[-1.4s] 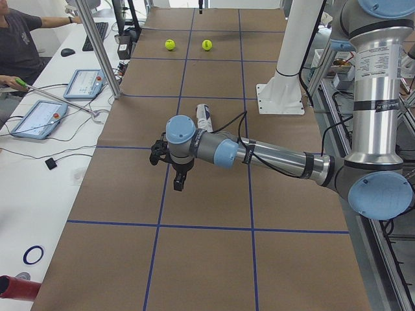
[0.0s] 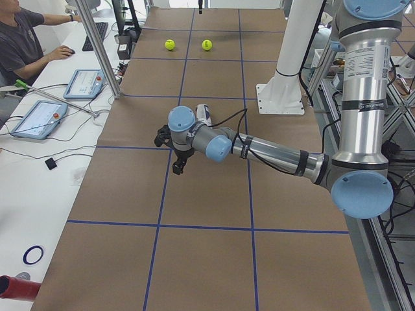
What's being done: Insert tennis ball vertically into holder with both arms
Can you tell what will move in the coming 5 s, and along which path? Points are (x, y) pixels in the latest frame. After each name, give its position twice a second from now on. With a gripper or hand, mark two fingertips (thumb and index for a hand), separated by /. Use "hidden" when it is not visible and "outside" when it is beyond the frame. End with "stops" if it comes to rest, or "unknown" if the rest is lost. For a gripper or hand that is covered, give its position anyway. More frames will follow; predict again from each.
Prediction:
hand on the right: (82, 21)/(87, 19) (84, 27)/(90, 24) (87, 32)/(93, 30) (89, 35)/(95, 33) (90, 35)/(97, 32) (92, 33)/(99, 30) (94, 32)/(101, 28) (94, 31)/(102, 28) (94, 32)/(101, 29) (88, 38)/(95, 35) (84, 41)/(90, 39)
robot's left gripper: (181, 170)/(191, 153) (178, 136)/(191, 124) (178, 111)/(192, 103) (186, 104)/(200, 98) (191, 103)/(205, 98) (194, 104)/(208, 99) (198, 105)/(212, 102) (196, 104)/(211, 102) (196, 107)/(211, 106) stops

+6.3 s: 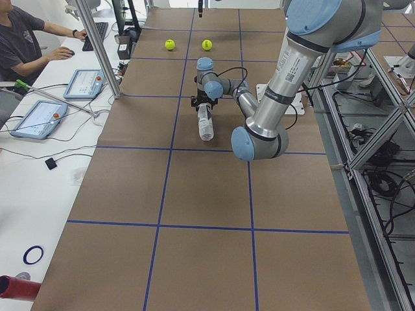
clear tennis ball can: (205, 122) (205, 111) (204, 101) (204, 90) (202, 80) (201, 71) (201, 66) (203, 70) (205, 73) (207, 75) (208, 77)
hand on the right: (85, 40)/(91, 36) (73, 45)/(78, 43) (61, 50)/(66, 49) (49, 55)/(54, 55) (47, 58)/(52, 58) (47, 61)/(51, 61) stops
robot's left gripper: (198, 110)/(212, 109) (198, 110)/(211, 109) (197, 98)/(209, 98) (195, 78)/(207, 76) (195, 58)/(207, 54) (191, 49)/(203, 45) (192, 50)/(204, 45) (195, 59)/(206, 53) (194, 67)/(206, 61) (198, 66)/(210, 61) (203, 64)/(214, 60)

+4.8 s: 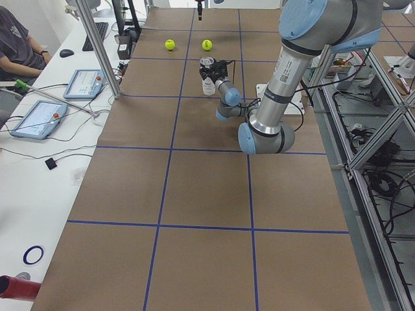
robot's left gripper: (202, 64)/(213, 60) (204, 66)/(215, 62) (205, 68)/(216, 64) (203, 69)/(215, 64) (201, 73)/(214, 67) (201, 74)/(214, 67) (201, 74)/(215, 67) (202, 74)/(216, 68) (205, 73)/(218, 67) (207, 73)/(221, 67) (209, 72)/(222, 66)

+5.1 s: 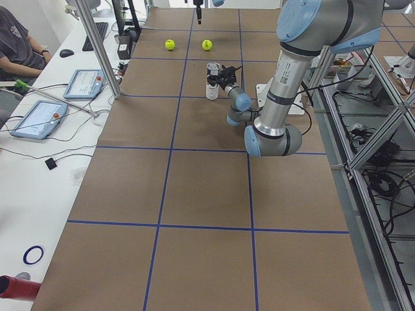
yellow tennis ball: (207, 45) (207, 45) (207, 45) (207, 45) (207, 45) (206, 46) (203, 46) (202, 50) (204, 54) (207, 56) (209, 58)
robot's right gripper: (201, 24)/(200, 20) (200, 28)/(200, 24) (204, 37)/(203, 33) (208, 43)/(207, 38) (209, 45)/(208, 41) (208, 46)/(208, 43) (205, 46)/(205, 43) (202, 50)/(204, 48) (204, 50)/(207, 49) (208, 53)/(212, 52) (211, 57)/(214, 56)

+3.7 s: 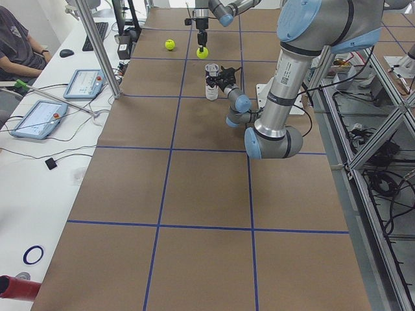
yellow tennis ball: (202, 52) (205, 55) (208, 57) (210, 59) (211, 60) (212, 64) (212, 83) (211, 94) stops
robot's right gripper: (203, 52)/(205, 50) (206, 49)/(209, 49) (210, 55)/(213, 54) (211, 58)/(214, 57) (211, 59)/(214, 58) (212, 60)/(215, 59) (211, 58)/(216, 57) (204, 53)/(208, 51) (188, 44)/(190, 39) (173, 41)/(175, 34) (168, 44)/(171, 36)

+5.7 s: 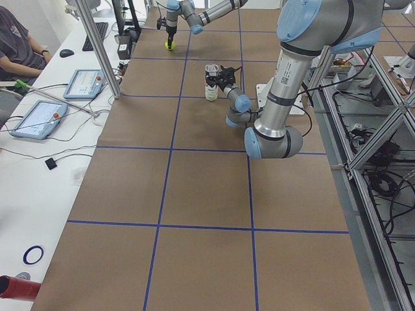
yellow tennis ball: (170, 45) (171, 42) (172, 40) (188, 47) (203, 54) (212, 58) (213, 59) (213, 61) (213, 65) (213, 75) (213, 85)
hand on the right: (47, 62)/(52, 61) (39, 41)/(43, 39) (30, 19)/(34, 18) (24, 15)/(26, 12) (17, 11)/(19, 6) (13, 9)/(14, 3) stops
robot's right gripper: (171, 48)/(173, 41) (168, 45)/(170, 40) (173, 43)/(176, 38) (198, 53)/(202, 49) (210, 60)/(213, 57) (213, 60)/(216, 57) (214, 61)/(217, 58) (214, 63)/(217, 60) (213, 64)/(216, 60) (213, 64)/(217, 59) (208, 57)/(212, 53)

